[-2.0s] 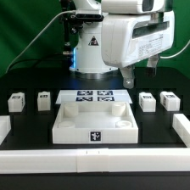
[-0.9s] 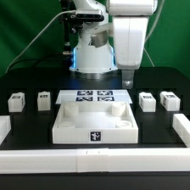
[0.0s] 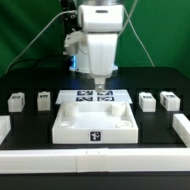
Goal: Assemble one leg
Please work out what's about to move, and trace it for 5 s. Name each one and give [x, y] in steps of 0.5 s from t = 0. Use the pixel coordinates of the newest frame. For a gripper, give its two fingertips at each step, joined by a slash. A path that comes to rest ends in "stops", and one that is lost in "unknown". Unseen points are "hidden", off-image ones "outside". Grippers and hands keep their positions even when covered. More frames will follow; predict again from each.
white square tabletop: [95, 122] [95, 122] [95, 122] [95, 122] [95, 122] [94, 123] [94, 123] [111, 126] [133, 132] [137, 133] [140, 134]
gripper: [99, 89]/[98, 79] [91, 94]/[91, 83] [84, 104]/[83, 93] [95, 113]/[95, 102] [96, 113]/[96, 103] [95, 108]/[95, 107] [95, 108]/[95, 107] [110, 113]/[110, 111] [130, 118]/[129, 116] [138, 120]/[138, 119] [138, 120]/[138, 119]

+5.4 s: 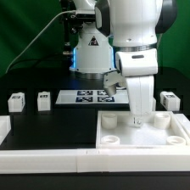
gripper: [139, 124]/[136, 116] [139, 126]/[136, 114] [138, 126]/[135, 114] [146, 102]/[155, 94] [150, 99]/[171, 93] [160, 95]/[187, 92] [163, 88]/[188, 87] [160, 88]/[185, 88] [161, 92]/[186, 93] [160, 97]/[185, 97] [161, 98]/[185, 98]

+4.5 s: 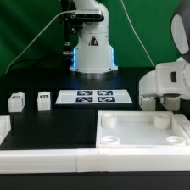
white table leg with tags: [170, 101] [170, 101] [170, 101] [171, 101] [171, 101] [171, 95] [172, 85] [175, 56] [185, 65] [188, 69] [188, 77]
gripper: [160, 97]/[185, 97] [161, 98]/[185, 98] [161, 99]/[185, 99] [161, 100]/[185, 100] [168, 100]/[178, 100] [168, 100]/[178, 100] [167, 92]/[179, 92] [168, 52]/[181, 52] [180, 60]/outside outside outside

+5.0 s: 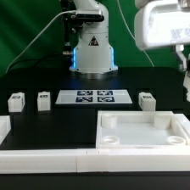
white table leg with tags: [188, 77] [188, 83] [188, 89] [188, 98] [179, 111] [178, 116] [178, 121] [180, 122] stops
gripper: outside outside [180, 79]/outside [182, 90]/outside [171, 103]/[186, 101] [169, 110]/[184, 107] [169, 114]/[184, 112] [171, 115]/[186, 113] [162, 117]/outside stops

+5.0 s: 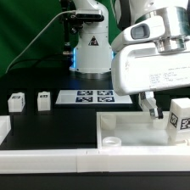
gripper: [162, 117]/outside [172, 102]/outside [170, 111]/outside [171, 116]/outside [176, 114]/outside [173, 116]/[188, 113] [173, 113]/outside [180, 112]/outside [187, 112]/outside [176, 113]/outside [174, 118]/outside

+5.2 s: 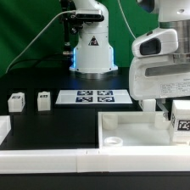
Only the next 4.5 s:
white square tabletop: [145, 136] [145, 136] [144, 136] [142, 136] [141, 136] [141, 136] [142, 136] [145, 135] stops
white table leg with tags: [182, 124] [183, 124] [182, 124] [178, 123] [178, 123] [179, 123] [179, 123] [181, 121] [181, 122] [178, 123]
gripper: [174, 119]/outside [187, 119]/outside outside [178, 119]/outside [165, 120]/outside [166, 122]/outside [165, 123]/outside [175, 122]/outside [171, 122]/[188, 123] [169, 120]/[180, 125]

